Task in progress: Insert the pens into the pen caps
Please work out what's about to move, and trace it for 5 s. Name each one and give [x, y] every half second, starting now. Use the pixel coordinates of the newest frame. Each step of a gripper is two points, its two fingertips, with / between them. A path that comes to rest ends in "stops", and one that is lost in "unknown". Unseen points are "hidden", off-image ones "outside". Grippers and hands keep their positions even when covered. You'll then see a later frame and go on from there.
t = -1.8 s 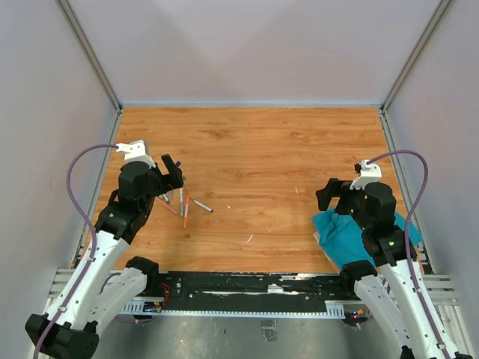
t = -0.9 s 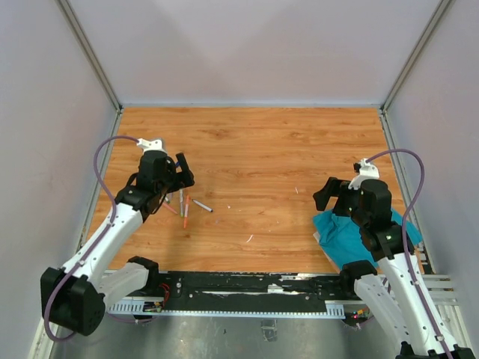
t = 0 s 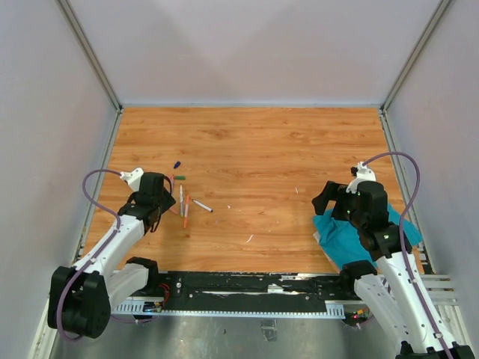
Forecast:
lavender pen with orange tip: [171, 186] [171, 186] [171, 186] [171, 186] [171, 186] [171, 186] [171, 186] [171, 186] [172, 186] [185, 177] [208, 175]
robot's left gripper: [158, 207]/[169, 199] [162, 209]/[171, 202] [164, 210]/[171, 205] [160, 210]/[166, 206] [157, 211]/[166, 204] [160, 188]/[169, 183] [166, 185]/[172, 183] [168, 188]/[173, 187] [170, 187]/[172, 187] [183, 175]/[185, 175] [207, 175]/[209, 175]
robot's right gripper: [314, 200]/[339, 203] [314, 201]/[339, 205] [314, 201]/[338, 205] [313, 201]/[338, 206] [313, 201]/[338, 206] [313, 202]/[338, 206] [309, 204]/[334, 206] [309, 205]/[333, 206] [309, 205]/[333, 206] [311, 203]/[336, 205] [300, 203]/[320, 202]

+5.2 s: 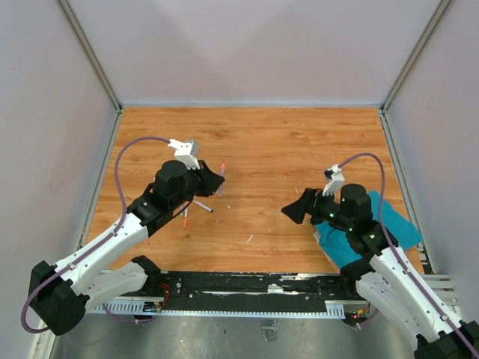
lavender pen with orange tip: [222, 178] [239, 185] [241, 184] [240, 185] [239, 187] [237, 189] [235, 192] [235, 192] [237, 193] [250, 194] [272, 204]
robot's left gripper: [222, 178]/[223, 178] [240, 186]/[241, 186] [242, 185]/[243, 185] [241, 185]/[242, 185] [239, 184]/[240, 184] [234, 181]/[240, 182] [237, 182]/[237, 182] [237, 183]/[238, 183] [237, 185]/[238, 185] [224, 185]/[237, 186] [192, 180]/[212, 176]
robot's right gripper: [283, 209]/[299, 207] [253, 211]/[263, 206] [241, 200]/[248, 196] [236, 198]/[240, 195] [235, 198]/[236, 197] [234, 201]/[235, 200] [233, 207]/[235, 206] [232, 199]/[237, 194] [232, 197]/[233, 196] [249, 194]/[250, 193] [271, 211]/[272, 210]

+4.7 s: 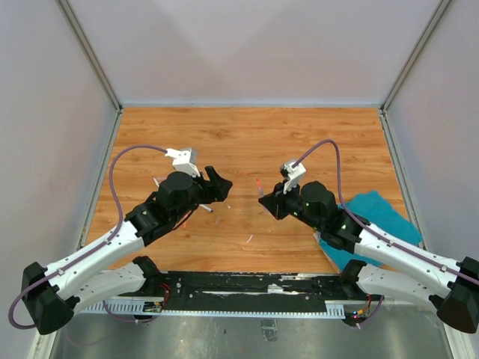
lavender pen with orange tip: [262, 196] [281, 210] [284, 217] [286, 221] [287, 223] stops
robot's left gripper: [212, 183]/[230, 182] [183, 181]/[202, 175] [170, 185]/[188, 178] [161, 182]/[179, 173] [164, 180]/[175, 172] [162, 177]/[169, 168] [161, 176]/[167, 167] [160, 179]/[165, 170] [162, 181]/[166, 175] [161, 179]/[164, 175] [169, 172]/[170, 170]
robot's right gripper: [261, 198]/[262, 197] [279, 212]/[281, 211] [281, 220]/[283, 219] [284, 224]/[285, 224] [286, 227]/[287, 226] stops

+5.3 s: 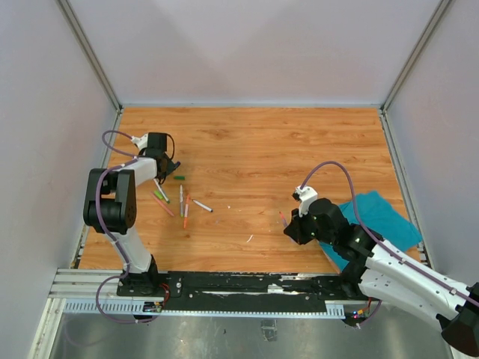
lavender pen with orange tip: [287, 227] [287, 227] [287, 226] [287, 226] [297, 220] [307, 213] [312, 213] stops
robot's left gripper: [167, 173]/[170, 170] [164, 171]/[170, 167] [162, 169]/[167, 167] [164, 169]/[166, 168] [182, 165]/[185, 165] [244, 202]/[246, 203] [239, 224]/[242, 225] [239, 225]/[246, 228] [238, 227]/[245, 229] [238, 228]/[243, 230] [240, 230]/[240, 230]
robot's right gripper: [286, 229]/[288, 228] [286, 228]/[287, 227] [286, 227]/[288, 227] [286, 227]/[288, 227] [292, 226]/[294, 225] [304, 214]/[306, 214] [310, 214]/[312, 214] stops

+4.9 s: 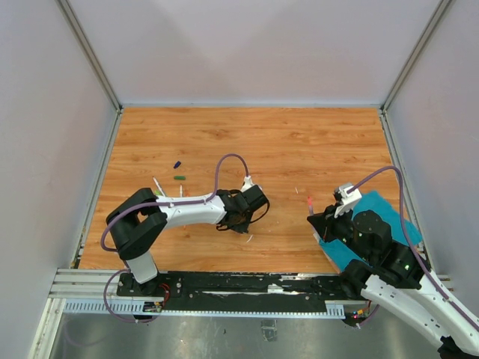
lavender pen with orange tip: [312, 213] [314, 213] [309, 209] [300, 213] [281, 217] [266, 221] [264, 224] [270, 222] [272, 220] [264, 219] [256, 216]
robot's left gripper: [240, 230]/[240, 230] [238, 228]/[238, 228] [244, 203]/[244, 203] [236, 187]/[236, 187] [241, 187]/[241, 187] [244, 187]/[244, 187] [245, 187]/[245, 187] [245, 185]/[245, 185] [245, 185]/[245, 185] [248, 185]/[248, 185] [250, 186]/[250, 187]
robot's right gripper: [310, 216]/[312, 215] [311, 214]/[313, 214] [307, 211]/[308, 211] [300, 213]/[302, 213] [277, 219]/[278, 218] [265, 224]/[266, 223] [262, 227]/[263, 226] [268, 223]/[269, 222] [270, 222]/[271, 221] [262, 222]/[263, 221] [252, 218]/[253, 217]

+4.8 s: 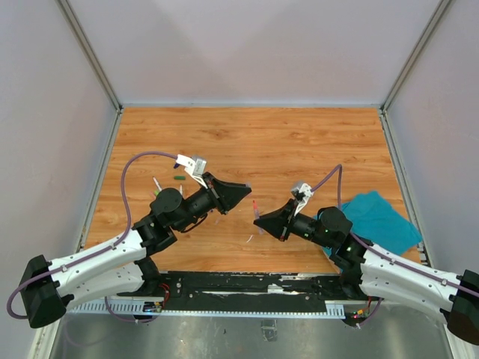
lavender pen with orange tip: [257, 218] [254, 214] [254, 214] [254, 213] [254, 210] [255, 206] [255, 204] [254, 208] [254, 206] [253, 201] [253, 196]
robot's left gripper: [249, 188]/[250, 188] [251, 186]/[251, 186] [252, 187]/[252, 187] [252, 188]/[252, 188] [252, 190]/[252, 190] [254, 189]/[254, 189] [249, 187]/[258, 195] [250, 186]/[256, 191] [254, 189]/[255, 190] [252, 184]/[253, 185] [254, 181]/[255, 182]
robot's right gripper: [255, 220]/[256, 219] [251, 218]/[252, 216] [251, 217]/[252, 216] [252, 216]/[253, 214] [252, 214]/[253, 212] [252, 208]/[253, 207] [253, 206]/[254, 205] [251, 211]/[252, 210] [252, 210]/[253, 209] [251, 202]/[251, 201] [252, 197]/[253, 195]

